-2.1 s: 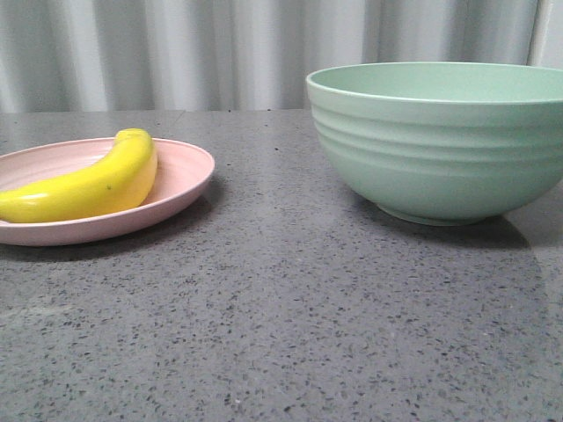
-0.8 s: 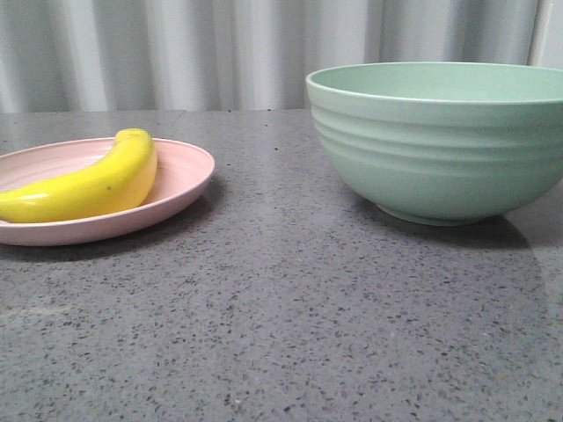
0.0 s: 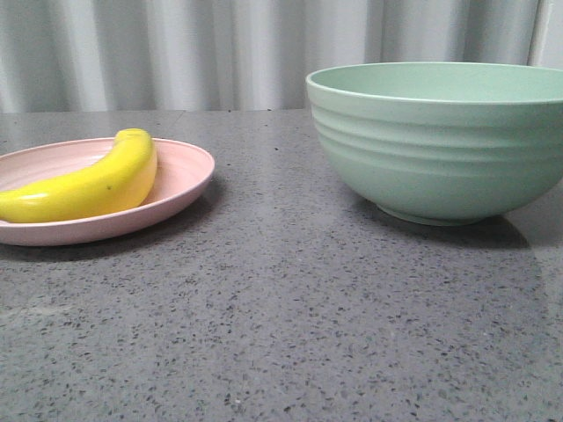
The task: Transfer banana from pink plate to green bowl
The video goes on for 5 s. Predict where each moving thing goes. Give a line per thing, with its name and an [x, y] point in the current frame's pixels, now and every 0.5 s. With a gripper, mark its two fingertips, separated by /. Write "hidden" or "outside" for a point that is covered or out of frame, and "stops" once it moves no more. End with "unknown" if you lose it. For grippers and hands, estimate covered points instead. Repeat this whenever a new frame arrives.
yellow banana: [90, 185] [90, 185] [90, 185] [90, 185] [90, 185] [90, 185] [90, 185] [90, 185] [90, 185] [90, 185] [102, 148]
left gripper: outside outside outside outside outside outside outside [60, 93]/[32, 102] [91, 130]/[59, 126] [142, 191]/[105, 166] [148, 158]/[120, 135]

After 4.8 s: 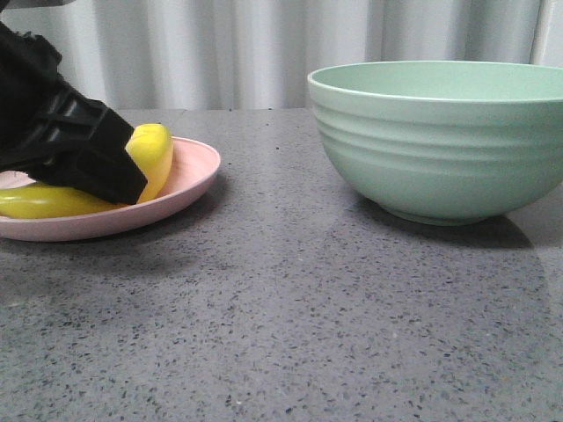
yellow banana: [97, 180] [111, 99] [153, 49] [180, 44] [200, 62] [273, 80] [381, 100] [489, 120] stops
left gripper: [139, 193]/[113, 169] [161, 105]/[132, 84] [221, 46]/[187, 28] [261, 37]/[224, 19] outside outside outside outside outside outside outside

